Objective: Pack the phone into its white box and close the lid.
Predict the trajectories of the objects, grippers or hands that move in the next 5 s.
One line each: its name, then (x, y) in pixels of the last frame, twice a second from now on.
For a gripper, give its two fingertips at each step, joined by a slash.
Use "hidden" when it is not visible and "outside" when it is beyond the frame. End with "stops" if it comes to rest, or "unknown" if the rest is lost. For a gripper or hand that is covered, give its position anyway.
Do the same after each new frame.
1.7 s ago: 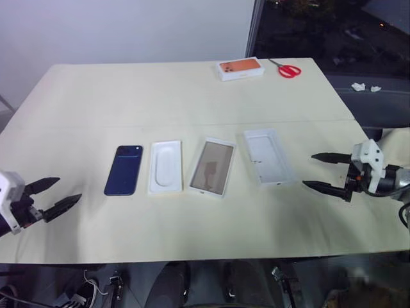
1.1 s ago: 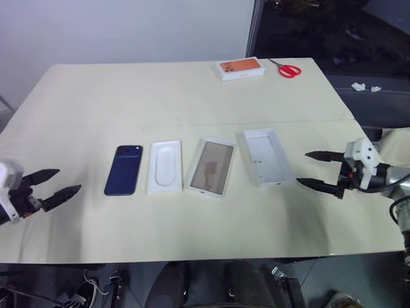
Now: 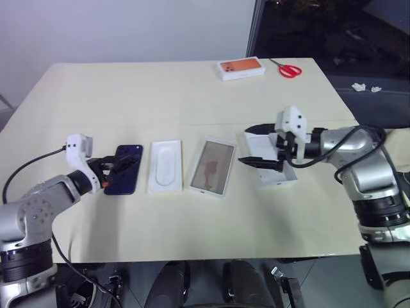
white insert tray: (165, 167) (168, 167) (172, 167) (175, 167) (175, 166) (172, 164) (162, 156) (155, 148) (157, 148) (168, 149) (187, 156)
white box base with brown interior: (212, 167) (212, 167) (212, 167) (212, 167) (212, 167) (212, 167) (212, 167) (212, 167) (208, 167) (200, 168) (199, 169)
left gripper: (119, 157)/(138, 158) (136, 159)/(147, 162) (153, 161)/(156, 165) (166, 162)/(162, 167) (164, 162)/(161, 167) (160, 161)/(157, 165) (150, 152)/(147, 157) (142, 144)/(140, 148) (144, 144)/(141, 148) (156, 145)/(152, 149) (175, 151)/(172, 156)
right gripper: (244, 131)/(238, 159) (239, 131)/(232, 160) (234, 131)/(227, 161) (229, 131)/(223, 161) (229, 131)/(223, 160) (233, 136)/(227, 165) (224, 152)/(220, 182) (201, 179)/(199, 193) (199, 189)/(198, 194) (193, 185)/(191, 199) (221, 159)/(219, 174)

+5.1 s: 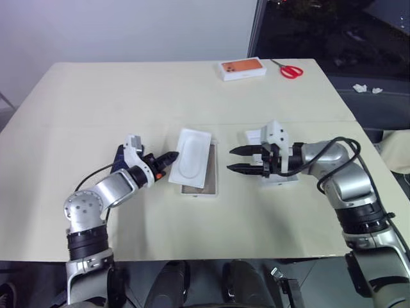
white insert tray: (191, 158) (195, 165) (195, 165) (195, 166) (197, 170) stops
left gripper: (179, 153)/(176, 157) (183, 149)/(179, 155) (157, 157)/(165, 164) (148, 159)/(161, 168) (151, 156)/(163, 165) (151, 155)/(164, 164) (151, 155)/(164, 163) (152, 153)/(165, 160) (152, 154)/(166, 161) (147, 156)/(161, 162) (117, 154)/(132, 158)
right gripper: (229, 152)/(226, 167) (222, 152)/(218, 167) (198, 163)/(197, 169) (193, 184)/(193, 186) (195, 181)/(195, 184) (194, 176)/(194, 178) (193, 170)/(193, 173) (193, 162)/(193, 164) (196, 148)/(195, 150) (206, 147)/(205, 148) (184, 144)/(184, 146)

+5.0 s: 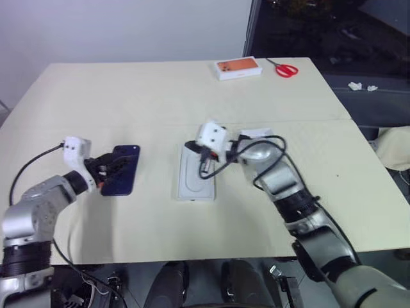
dark blue phone: (120, 170) (119, 171) (122, 172) (129, 174) (131, 175) (133, 172) (133, 173) (132, 174) (137, 171) (145, 165) (149, 163)
left gripper: (117, 154)/(132, 158) (109, 160)/(114, 164) (115, 167)/(110, 172) (124, 170)/(118, 174) (127, 171)/(121, 175) (135, 173)/(130, 177) (135, 174)/(131, 179) (133, 176)/(130, 180) (138, 172)/(135, 177) (147, 166)/(144, 171) (152, 164)/(149, 169)
right gripper: (184, 144)/(184, 146) (150, 167)/(150, 170) (138, 175)/(138, 178) (140, 176)/(140, 179) (141, 176)/(141, 180) (143, 176)/(143, 179) (142, 176)/(142, 179) (141, 176)/(140, 179) (159, 179)/(158, 184) (190, 184)/(189, 193) (190, 184)/(189, 205)

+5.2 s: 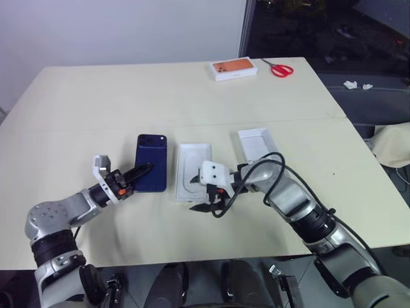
dark blue phone: (151, 163) (152, 162) (155, 161) (156, 158) (157, 155) (160, 157) (173, 172) (177, 172) (188, 175) stops
white insert tray: (193, 171) (195, 171) (192, 171) (184, 171) (181, 173) (183, 176) (184, 176) stops
white box base with brown interior: (193, 173) (195, 173) (192, 172) (184, 172) (181, 175) (183, 178) (184, 178) stops
left gripper: (153, 164)/(150, 169) (154, 162)/(151, 167) (158, 163)/(154, 168) (158, 160)/(154, 165) (160, 157)/(156, 162) (162, 158)/(159, 163) (175, 173)/(172, 178) (181, 164)/(170, 178) (182, 164)/(174, 177) (175, 166)/(168, 174) (166, 165)/(158, 173)
right gripper: (190, 182)/(189, 209) (192, 190)/(192, 204) (191, 191)/(190, 200) (182, 191)/(180, 199) (178, 192)/(176, 200) (185, 190)/(180, 212) (209, 173)/(204, 194) (209, 171)/(203, 191) (207, 170)/(202, 190) stops

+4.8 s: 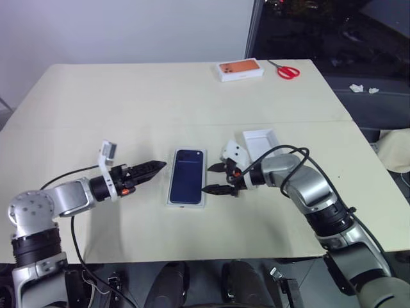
dark blue phone: (187, 176) (187, 176) (187, 176) (191, 176) (209, 175) (234, 174) (241, 175) (241, 175) (239, 175) (237, 175) (236, 175)
white insert tray: (186, 176) (186, 176) (186, 176) (191, 176) (210, 175) (234, 174) (242, 175) (241, 175) (240, 175) (238, 175) (236, 175)
white box base with brown interior: (186, 178) (186, 178) (186, 178) (191, 177) (210, 176) (234, 175) (242, 176) (241, 176) (240, 176) (238, 176) (236, 176)
white box lid: (268, 158) (268, 158) (268, 158) (271, 159) (279, 161) (285, 161) (285, 160) (284, 159) (283, 158) (282, 156) (281, 154)
left gripper: (167, 163)/(158, 171) (164, 168)/(158, 175) (162, 174)/(157, 178) (168, 176)/(166, 179) (192, 173)/(191, 176) (216, 172)/(215, 175) (223, 174)/(222, 177) (223, 175)/(221, 177) (220, 177)/(220, 179) (217, 179)/(219, 181) (208, 177)/(214, 180)
right gripper: (207, 169)/(201, 189) (207, 172)/(203, 185) (207, 174)/(206, 180) (211, 175)/(210, 177) (227, 173)/(227, 176) (251, 172)/(251, 175) (258, 174)/(258, 177) (260, 181)/(260, 184) (262, 182)/(261, 188) (264, 178)/(261, 189) (267, 167)/(262, 185)

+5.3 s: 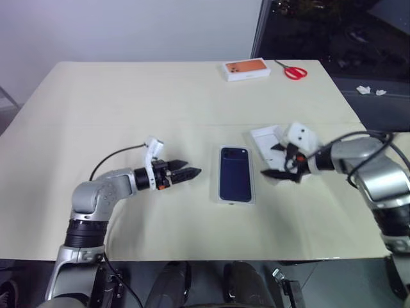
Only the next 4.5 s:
white box lid: (281, 153) (282, 153) (279, 153) (278, 129) (218, 110) (196, 140) (203, 155) (207, 160) (212, 163) (217, 164)
left gripper: (189, 163)/(202, 170) (170, 147)/(183, 162) (171, 145)/(185, 158) (170, 143)/(185, 156) (160, 133)/(176, 145) (158, 132)/(171, 142) (181, 147)/(177, 153) (200, 152)/(196, 158) (207, 154)/(203, 160) (211, 155)/(208, 161)
right gripper: (270, 148)/(260, 171) (266, 154)/(256, 169) (264, 161)/(260, 166) (270, 139)/(266, 143) (218, 122)/(213, 118) (196, 145)/(192, 141) (202, 159)/(198, 154) (206, 162)/(202, 157) (228, 155)/(222, 155) (257, 146)/(247, 155)

